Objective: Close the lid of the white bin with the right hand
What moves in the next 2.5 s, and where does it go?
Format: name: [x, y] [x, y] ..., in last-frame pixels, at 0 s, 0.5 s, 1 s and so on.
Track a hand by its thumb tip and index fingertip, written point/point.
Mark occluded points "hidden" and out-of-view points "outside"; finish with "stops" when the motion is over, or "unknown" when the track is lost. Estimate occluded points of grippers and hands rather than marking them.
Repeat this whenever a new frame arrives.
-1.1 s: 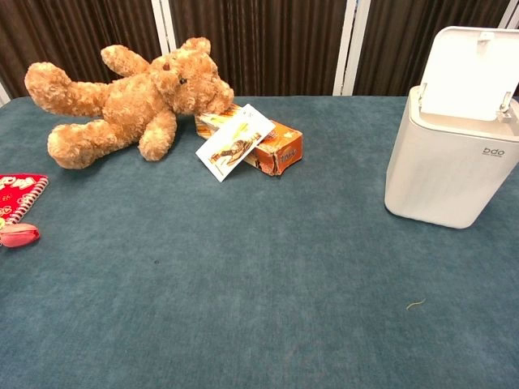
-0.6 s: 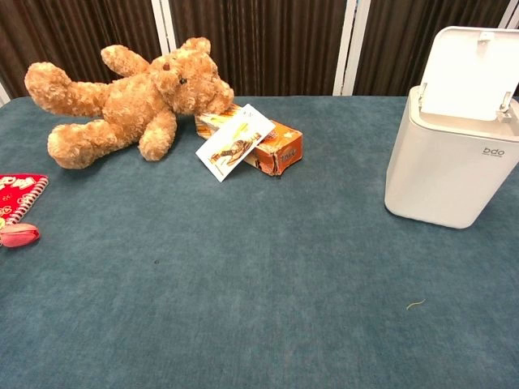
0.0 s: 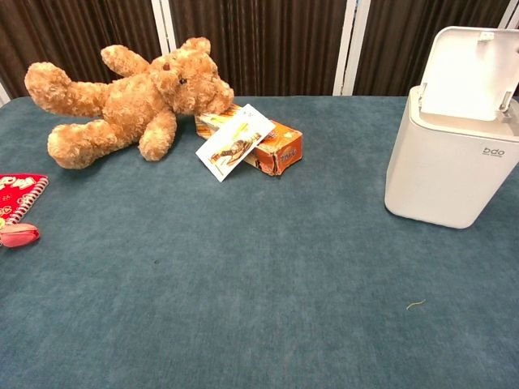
white bin lid: [472, 73] [472, 73] [472, 88] [469, 112] stops
black robot hand: outside [500, 61]/[472, 18] [508, 101]/[479, 58] [517, 150]/[478, 116] [517, 88]/[484, 55] outside

